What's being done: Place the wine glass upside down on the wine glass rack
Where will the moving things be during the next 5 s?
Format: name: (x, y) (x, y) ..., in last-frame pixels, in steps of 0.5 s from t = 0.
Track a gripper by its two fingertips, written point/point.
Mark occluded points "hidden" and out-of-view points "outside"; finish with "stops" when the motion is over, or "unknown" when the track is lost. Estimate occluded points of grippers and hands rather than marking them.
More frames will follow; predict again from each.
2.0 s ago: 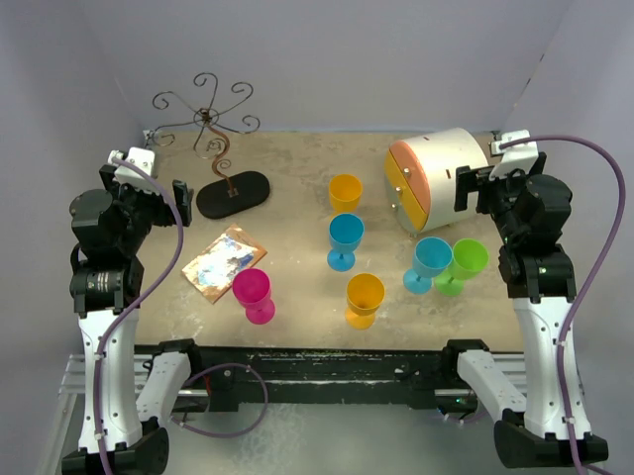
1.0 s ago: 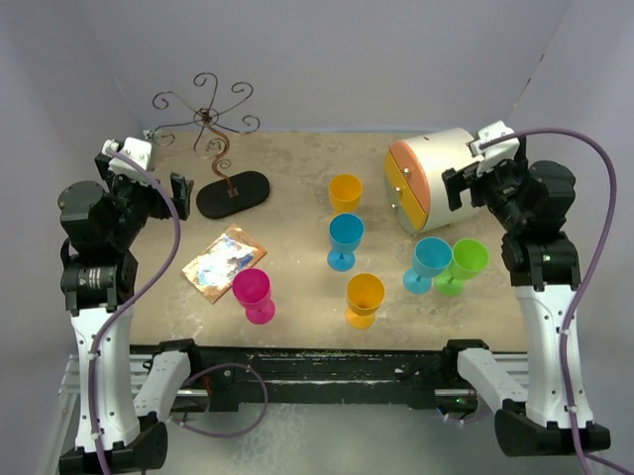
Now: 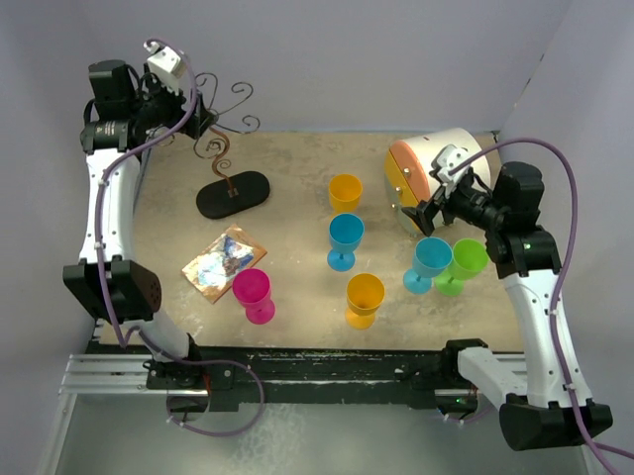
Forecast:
wire wine glass rack with black base: (220, 160) (220, 160) (220, 160) (221, 160) (223, 165) (227, 168) (234, 168) (241, 167) (248, 168) (257, 170) (259, 171)
robot's left gripper: (188, 99)/(216, 116) (199, 103)/(218, 118) (202, 106)/(214, 116) (206, 109)/(211, 113) (212, 116)/(216, 118) (216, 114)/(218, 115) (219, 111)/(220, 112) (232, 113)/(234, 114) (245, 117)/(246, 117) (252, 120)/(254, 120) (247, 120)/(258, 124)

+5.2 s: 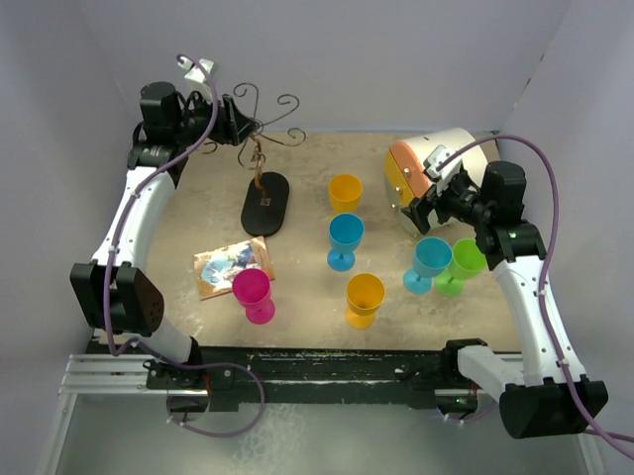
blue plastic wine glass: (344, 240) (344, 240) (344, 240) (344, 240) (344, 241) (345, 225) (348, 174) (343, 142) (329, 138) (327, 138) (323, 140)
robot's left gripper: (242, 117)/(258, 123) (212, 111)/(245, 129) (197, 151)/(231, 178) (195, 162)/(228, 189) (196, 160)/(229, 186) (186, 163)/(222, 182) (200, 144)/(231, 164) (230, 135)/(251, 151) (270, 132)/(283, 142) (278, 134)/(282, 136) (281, 135)/(281, 135)
robot's right gripper: (403, 208)/(429, 177) (410, 216)/(437, 187) (359, 241)/(371, 213) (350, 221)/(361, 205) (355, 223)/(358, 220) (351, 215)/(351, 215) (370, 148)/(370, 148) (376, 118)/(376, 118) (356, 117)/(356, 117) (355, 117)/(356, 117) (354, 122)/(356, 119)

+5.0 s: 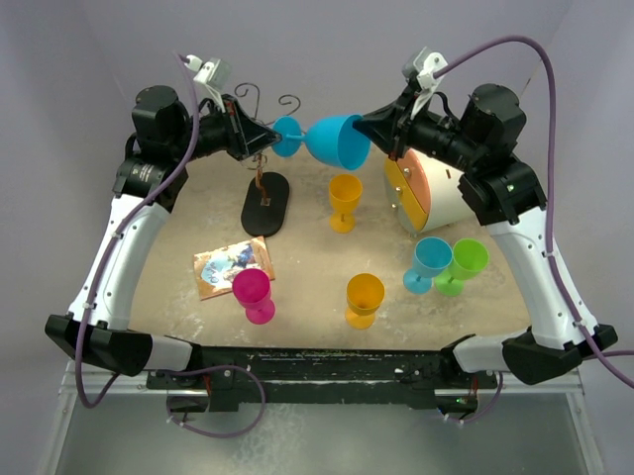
blue plastic wine glass: (326, 141) (289, 134) (228, 113) (170, 97) (150, 116) (172, 142) (201, 140) (215, 136) (223, 131) stops
robot's left gripper: (281, 135)/(281, 135) (244, 122)/(244, 122) (184, 105)/(184, 105) (108, 95)/(108, 95) (108, 108)/(108, 108) (155, 115)/(155, 115) (188, 114)/(188, 114) (205, 107)/(205, 107) (214, 106)/(214, 106) (214, 96)/(214, 96) (212, 99)/(212, 99)
robot's right gripper: (355, 120)/(355, 119) (353, 149)/(379, 112) (368, 166)/(399, 132) (382, 189)/(414, 161) (385, 189)/(417, 161) (384, 190)/(416, 162) (385, 190)/(417, 162) stops

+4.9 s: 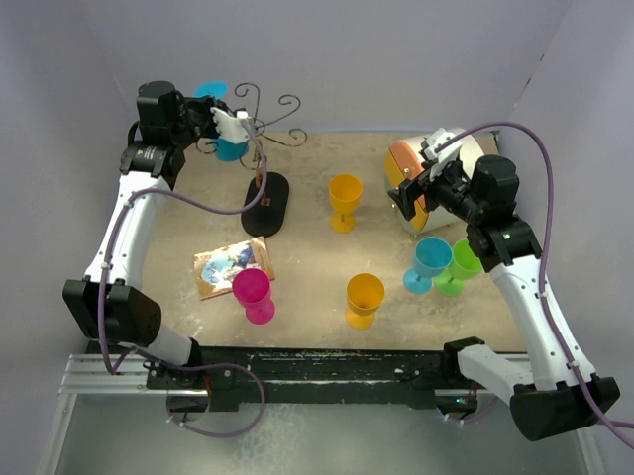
blue plastic wine glass: (224, 126) (220, 129) (218, 131) (216, 134) stops
robot's left gripper: (212, 99)/(212, 99) (209, 101)/(209, 101) (206, 104)/(206, 104) (205, 107)/(205, 107) (208, 112)/(209, 113) (212, 119)/(213, 122) (210, 115)/(212, 125) (201, 106)/(209, 125) (179, 110)/(215, 142) (177, 139)/(217, 162) (175, 142)/(216, 165)
robot's right gripper: (390, 190)/(421, 164) (390, 190)/(421, 164) (390, 190)/(421, 164) (390, 190)/(421, 164) (391, 190)/(422, 164) (391, 190)/(423, 164) (391, 190)/(423, 164) (392, 190)/(423, 163) (390, 203)/(412, 173) (363, 277)/(365, 247) (361, 282)/(361, 262)

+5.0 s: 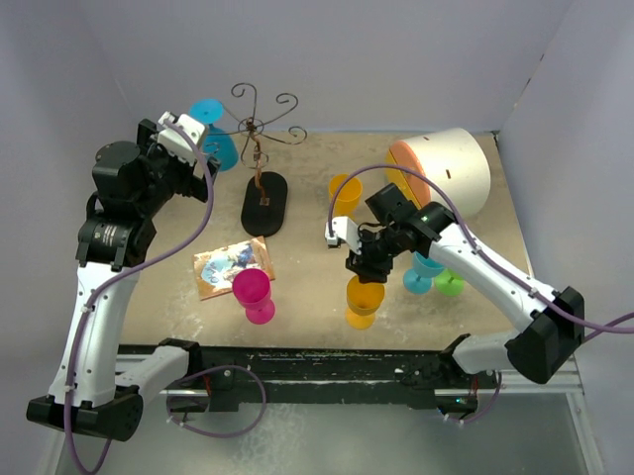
orange plastic wine glass: (364, 300) (362, 295) (359, 243) (354, 171) (345, 149) (335, 143) (335, 143) (335, 145) (336, 149) (323, 143) (284, 118)
robot's left gripper: (175, 142)/(216, 165) (177, 146)/(217, 169) (186, 152)/(224, 176) (216, 134)/(246, 157) (276, 128)/(293, 140) (292, 128)/(299, 134) (295, 133)/(298, 135) (295, 135)/(300, 138) (300, 142)/(300, 142) (287, 142)/(287, 142) (237, 122)/(237, 122)
robot's right gripper: (360, 282)/(361, 264) (361, 271)/(361, 271) (368, 219)/(368, 219) (382, 148)/(382, 147) (366, 118)/(366, 117) (358, 122)/(358, 121) (358, 122)/(358, 122) (358, 123)/(358, 122) (358, 127)/(358, 126) (353, 147)/(375, 121) (385, 160)/(421, 125)

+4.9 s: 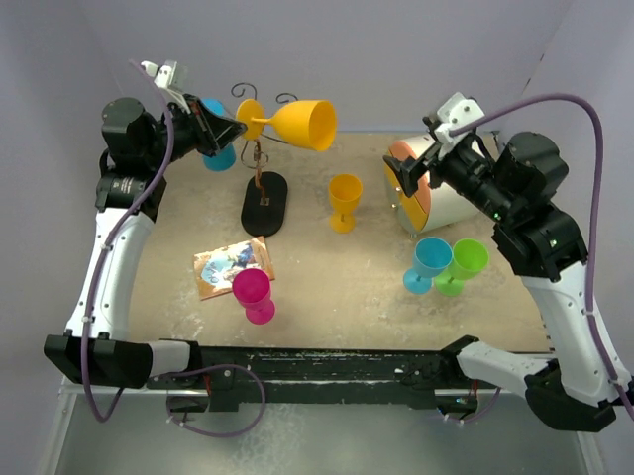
orange plastic wine glass: (293, 124) (234, 87) (189, 56) (177, 54) (196, 73) (216, 93) (227, 104) (236, 111) (244, 111) (252, 113) (255, 116)
robot's left gripper: (245, 124)/(245, 124) (177, 89)/(177, 89) (122, 51)/(122, 51) (141, 46)/(141, 46) (174, 55)/(174, 55) (200, 74)/(200, 74) (221, 80)/(221, 80) (228, 86)/(228, 86) (237, 89)/(237, 89) (240, 89)/(240, 89) (242, 93)/(242, 93)
robot's right gripper: (384, 154)/(420, 118) (368, 189)/(395, 153) (370, 220)/(391, 186) stops

